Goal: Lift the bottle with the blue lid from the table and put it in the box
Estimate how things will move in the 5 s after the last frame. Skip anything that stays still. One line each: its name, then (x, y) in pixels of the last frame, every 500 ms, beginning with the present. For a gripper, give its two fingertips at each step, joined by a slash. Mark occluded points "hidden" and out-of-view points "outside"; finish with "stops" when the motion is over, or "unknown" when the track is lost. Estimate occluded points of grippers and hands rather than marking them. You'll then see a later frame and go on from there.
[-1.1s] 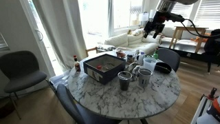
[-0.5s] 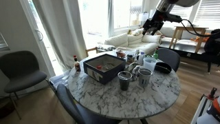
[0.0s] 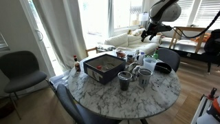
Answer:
clear bottle with blue lid: (142, 58) (142, 58) (142, 58) (142, 58) (142, 58) (142, 58) (142, 58) (142, 58) (142, 58) (142, 58) (143, 50)
gripper: (150, 40)/(142, 41) (148, 40)/(141, 42) (151, 43)/(145, 45) (149, 48)/(143, 51) (148, 51)/(143, 53) (148, 52)/(144, 54) (147, 50)/(141, 52) (146, 50)/(140, 52) (145, 52)/(140, 54) (145, 53)/(142, 54) (146, 44)/(143, 45)

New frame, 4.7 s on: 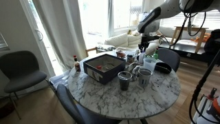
clear bottle with blue lid: (142, 57) (144, 46) (142, 45) (140, 45) (120, 45) (111, 49) (110, 52) (108, 54) (104, 56) (103, 57) (103, 59)
gripper: (144, 52)/(142, 53) (146, 40)/(144, 41) (143, 38)/(142, 39) (143, 39)/(142, 39) (121, 36)/(121, 38) (112, 41)/(112, 43) (112, 42)/(110, 45) (108, 48)/(106, 50) (105, 49)/(102, 51) (104, 49)/(100, 51) (105, 54)/(101, 55)

